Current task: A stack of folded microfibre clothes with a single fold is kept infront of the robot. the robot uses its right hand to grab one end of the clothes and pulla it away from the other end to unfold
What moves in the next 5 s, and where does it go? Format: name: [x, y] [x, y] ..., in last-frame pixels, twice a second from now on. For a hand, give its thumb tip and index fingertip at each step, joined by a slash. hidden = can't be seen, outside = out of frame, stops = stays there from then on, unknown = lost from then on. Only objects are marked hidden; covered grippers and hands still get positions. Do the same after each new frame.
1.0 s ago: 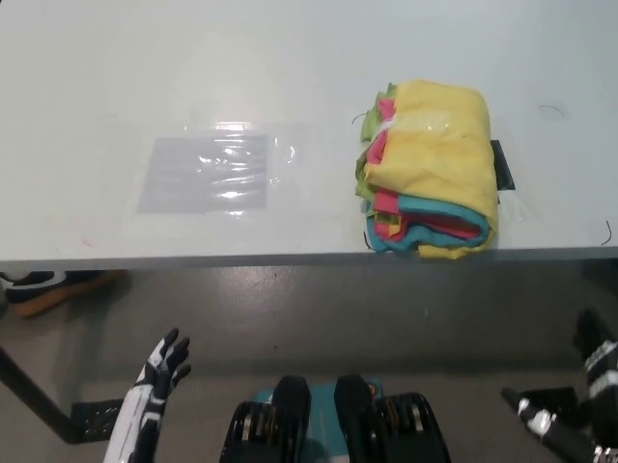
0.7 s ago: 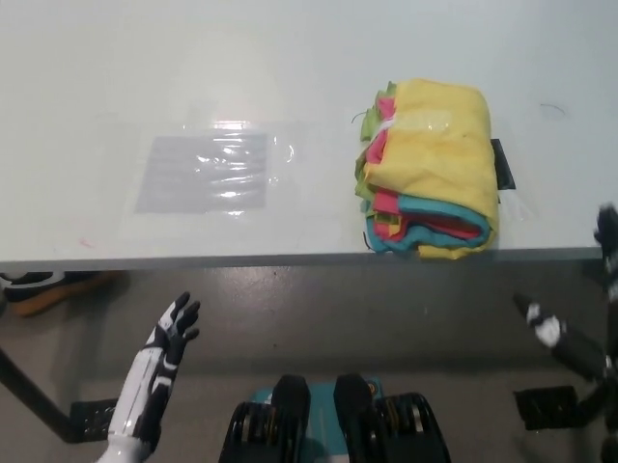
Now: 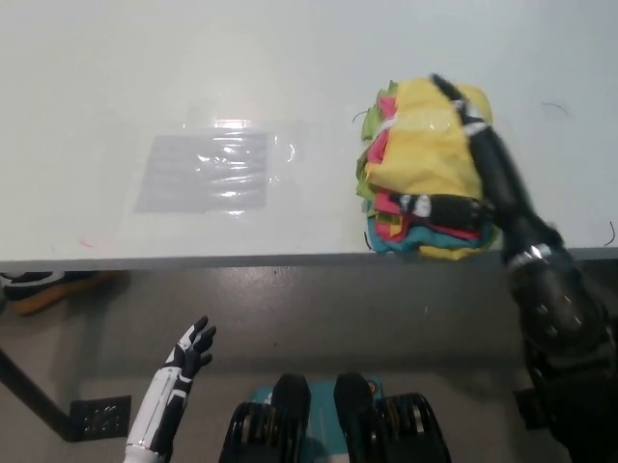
stack of colourful microfibre cloths: [429, 168] [431, 167] [439, 166] [453, 166] [464, 164] [492, 173] [511, 182] [520, 187] [525, 191] stops
left robot hand: [210, 357]/[206, 317] [216, 365]/[215, 326] [222, 369]/[223, 332] [234, 376]/[231, 335] [250, 385]/[236, 338] [255, 391]/[238, 343] [255, 397]/[237, 349] [252, 401]/[234, 352] [241, 394]/[228, 349] [219, 375]/[215, 336] [211, 345]/[209, 310]
right robot hand: [390, 197]/[433, 76] [356, 216]/[365, 115] [378, 216]/[382, 125] [420, 167]/[419, 127] [460, 138]/[466, 108] [567, 130]/[575, 104] [597, 154]/[616, 99] [578, 166]/[616, 85] outside outside [465, 403]/[536, 312]

